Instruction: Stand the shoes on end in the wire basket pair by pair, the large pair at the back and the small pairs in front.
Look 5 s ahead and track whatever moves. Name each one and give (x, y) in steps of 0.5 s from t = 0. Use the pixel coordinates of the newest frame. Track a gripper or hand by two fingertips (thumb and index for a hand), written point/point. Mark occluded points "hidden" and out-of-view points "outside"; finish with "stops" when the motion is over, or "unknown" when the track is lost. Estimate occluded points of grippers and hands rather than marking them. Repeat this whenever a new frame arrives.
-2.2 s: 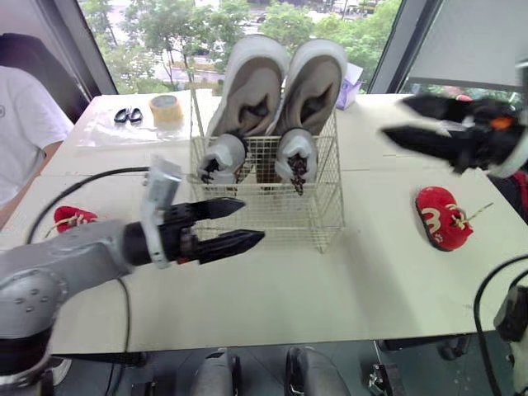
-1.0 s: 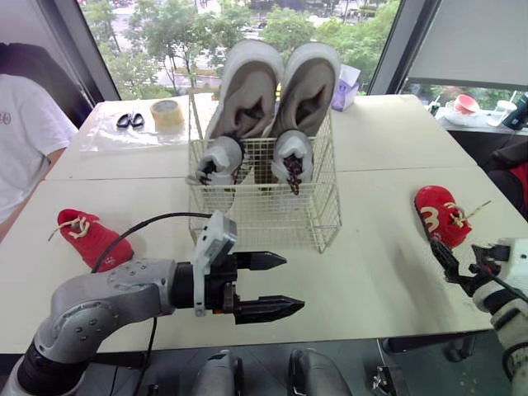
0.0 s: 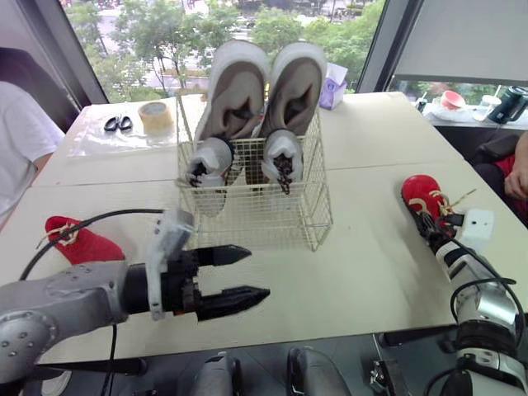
small red shoe with cream laces: (427, 205) hidden hidden hidden (249, 3) (224, 2) (255, 10) (242, 5) (256, 51) (298, 134) (322, 187)
left gripper: (252, 252)/(271, 291) (184, 69)/(191, 98) (176, 23)/(184, 42) (183, 11)/(195, 21) (190, 0)/(206, 0) (188, 0)/(202, 0) (206, 0)/(220, 0) (230, 35)/(242, 35) (229, 88)/(246, 90) (211, 146)/(238, 153) (184, 176)/(214, 185)
right gripper: (419, 210)/(434, 208) (410, 35)/(430, 35) (392, 10)/(417, 0) (371, 23)/(402, 0) (350, 35)/(388, 0) (331, 6)/(362, 0) (326, 0)/(346, 0) (318, 0)/(333, 0) (319, 47)/(330, 40) (329, 124)/(333, 106) (335, 178)/(332, 148)
bystander's hand: (507, 189)/(517, 198) (509, 188)/(521, 199) outside outside outside (518, 196)/(526, 203) (517, 195)/(526, 204) outside outside outside outside

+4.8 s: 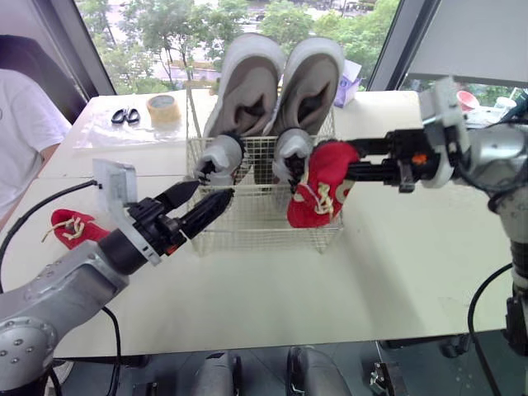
small red shoe with cream laces: (323, 184) (320, 191) (316, 198) (314, 204) stops
small red shoe with cream laces: (86, 245) (86, 245) (86, 245) (86, 245) (86, 245) (86, 242) (88, 228) (90, 214) (139, 177) (197, 148) (218, 157)
small white sneaker with dark laces: (217, 173) (217, 173) (217, 173) (217, 173) (217, 173) (217, 173) (217, 173) (217, 173) (218, 173) (230, 174) (246, 177)
left gripper: (200, 181)/(233, 191) (160, 169)/(186, 178) (119, 158)/(138, 165) (86, 156)/(98, 161) (80, 189)/(91, 195) (77, 214)/(86, 221) (80, 206)/(89, 214) (84, 198)/(93, 207) (127, 160)/(139, 167) (180, 128)/(194, 133) (205, 142)/(219, 147)
right gripper: (334, 171)/(335, 146) (336, 189)/(328, 150) (339, 208)/(320, 154) (341, 224)/(315, 159) (343, 228)/(318, 168) (344, 230)/(322, 174) (344, 218)/(327, 168) (343, 207)/(331, 162) (339, 186)/(335, 149) (335, 163)/(337, 134) (334, 153)/(336, 126)

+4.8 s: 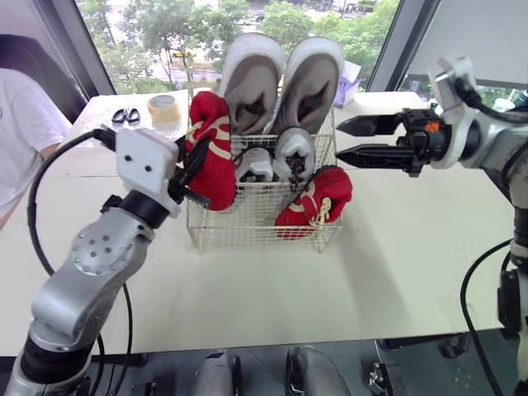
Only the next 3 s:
small red shoe with cream laces: (211, 151) (229, 165) (226, 185) (217, 198) stops
left gripper: (196, 134)/(210, 138) (217, 154)/(233, 161) (214, 176)/(229, 181) (194, 193)/(229, 207) (155, 209)/(190, 220) (112, 222)/(145, 221) (125, 242)/(160, 242)
right gripper: (335, 155)/(336, 127) (333, 151)/(336, 125) (337, 154)/(339, 130) (338, 156)/(341, 132) (353, 165)/(358, 144) (368, 200)/(382, 184) (358, 238)/(382, 221)

